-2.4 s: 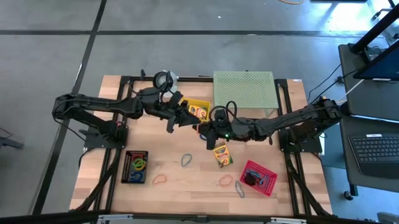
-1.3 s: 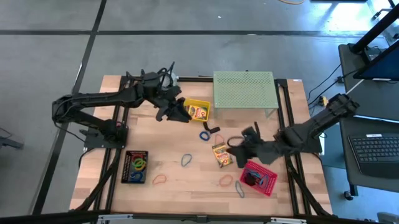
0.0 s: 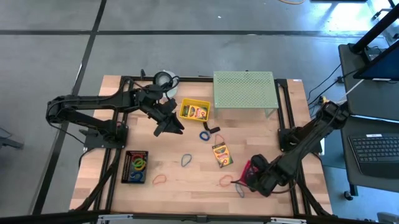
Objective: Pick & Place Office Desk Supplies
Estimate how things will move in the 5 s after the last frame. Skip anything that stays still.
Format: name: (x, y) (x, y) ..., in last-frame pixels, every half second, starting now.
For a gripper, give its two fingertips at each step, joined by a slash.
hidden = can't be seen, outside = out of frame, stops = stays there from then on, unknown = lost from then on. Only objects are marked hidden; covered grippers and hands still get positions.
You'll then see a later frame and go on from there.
yellow crayon box: (223, 155) (223, 155) (223, 155) (223, 155) (223, 155) (223, 155) (222, 155) (221, 156) (219, 158) (214, 152) (202, 126)
robot's left gripper: (183, 130)/(182, 133) (183, 130)/(182, 134) (181, 132)/(179, 136) (178, 133)/(177, 136) (167, 134)/(166, 138) (159, 132)/(158, 136) stops
robot's right gripper: (257, 178)/(259, 177) (258, 179)/(265, 175) (244, 163)/(246, 159) (223, 146)/(223, 143) (219, 144)/(219, 142) (219, 145)/(219, 142) (220, 146)/(220, 143) (220, 145)/(220, 145) (217, 147)/(217, 146) (216, 153)/(216, 153) (203, 134)/(203, 134)

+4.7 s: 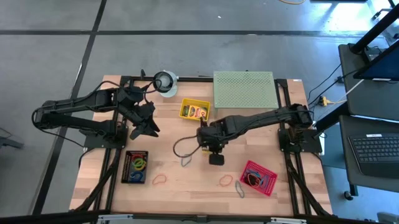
yellow crayon box: (211, 147) (196, 112) (197, 107) (197, 106) (197, 110) (197, 111) (197, 111) (196, 111) stops
robot's left gripper: (159, 132)/(158, 136) (155, 129)/(154, 134) (158, 119)/(157, 123) (155, 118)/(154, 122) stops
robot's right gripper: (211, 150)/(211, 150) (197, 118)/(197, 118) (186, 91)/(186, 91) (184, 101)/(184, 101) (186, 100)/(186, 100) (189, 105)/(189, 105) (187, 103)/(187, 103) (195, 111)/(195, 111) (198, 107)/(198, 107) (200, 109)/(200, 109) (196, 110)/(198, 110)

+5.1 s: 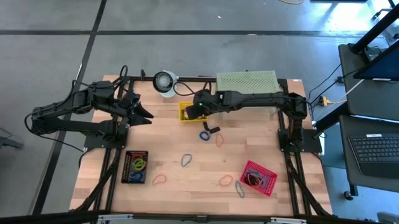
blue tape roll: (204, 136) (204, 136) (204, 136) (204, 136) hidden hidden hidden hidden (198, 152) (179, 141) (177, 139)
robot's left gripper: (154, 117)/(152, 122) (154, 118)/(152, 122) (153, 118)/(152, 123) (153, 119)/(152, 123) (158, 120)/(157, 125) (159, 121)/(158, 125) (159, 121)/(158, 125) (159, 121)/(158, 125) (159, 120)/(158, 125) (172, 123)/(170, 127) (176, 131)/(172, 136)
robot's right gripper: (195, 110)/(199, 109) (196, 111)/(200, 110) (197, 108)/(200, 106) (191, 123)/(193, 120) (200, 143)/(201, 139) (202, 141)/(203, 137) (208, 143)/(209, 140) (209, 144)/(209, 144) (200, 156)/(201, 156) (181, 147)/(181, 147) (178, 143)/(178, 143)

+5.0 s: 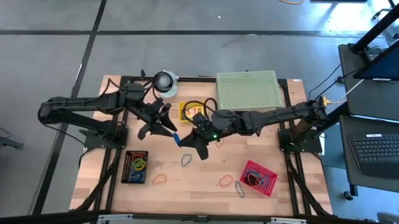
blue tape roll: (177, 139) (176, 140) (176, 140) (155, 142) (141, 155) (139, 166) stops
robot's left gripper: (176, 131)/(172, 136) (179, 141)/(176, 144) (178, 143)/(177, 144) (165, 135)/(165, 136) (134, 156)/(134, 157) (138, 164)/(138, 164) (139, 167)/(140, 169) (137, 170)/(138, 175) (152, 165)/(151, 169) (156, 169)/(155, 174) (161, 173)/(160, 178)
robot's right gripper: (178, 143)/(178, 143) (177, 143)/(177, 142) (178, 145)/(178, 144) (176, 138)/(178, 133) (182, 139)/(185, 134) (183, 136)/(185, 132) (183, 136)/(185, 132) (183, 136)/(185, 132) (183, 137)/(185, 133) (184, 137)/(186, 133) (185, 140)/(187, 136)

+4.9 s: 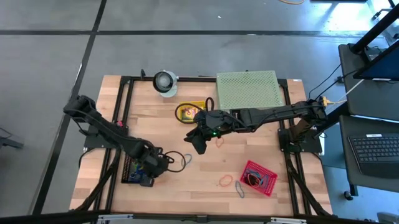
orange rubber band: (160, 179) (160, 179) (160, 179) (165, 164) (170, 149) (177, 136) (182, 125) (181, 124) (181, 124) (182, 123) hidden
robot's left gripper: (158, 171)/(157, 176) (163, 173)/(161, 179) (161, 175)/(160, 176) (160, 171)/(160, 171) (171, 147)/(171, 147) (181, 122)/(181, 122) (182, 120)/(182, 120) (183, 118)/(183, 118) (183, 117)/(183, 117) (183, 116)/(183, 118) (182, 115)/(181, 121)
robot's right gripper: (184, 140)/(187, 136) (185, 140)/(188, 136) (186, 141)/(188, 136) (191, 134)/(193, 130) (199, 128)/(202, 124) (192, 125)/(195, 121) (185, 123)/(189, 119) (181, 124)/(185, 120) (182, 120)/(183, 119) (183, 120)/(183, 120) (196, 125)/(196, 125)

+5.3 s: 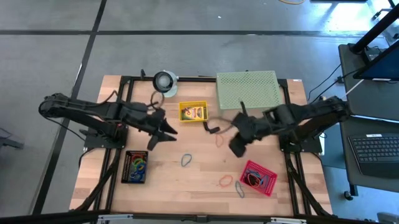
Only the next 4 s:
grey-blue rubber band: (186, 160) (186, 160) (186, 160) (186, 160) (186, 160) (186, 160) (185, 157) (186, 152) (186, 147)
robot's left gripper: (177, 134)/(176, 139) (179, 148)/(178, 154) (181, 152)/(181, 157) (181, 153)/(181, 158) (184, 157)/(184, 162) (184, 153)/(184, 158) (184, 160)/(184, 161) (185, 157)/(185, 157) (190, 142)/(190, 142)
robot's right gripper: (230, 141)/(230, 141) (253, 172)/(253, 172) (255, 179)/(255, 179) (252, 180)/(255, 178) (252, 182)/(257, 178) (246, 172)/(250, 169) (240, 162)/(243, 160) (230, 156)/(233, 153) (218, 146)/(223, 142)

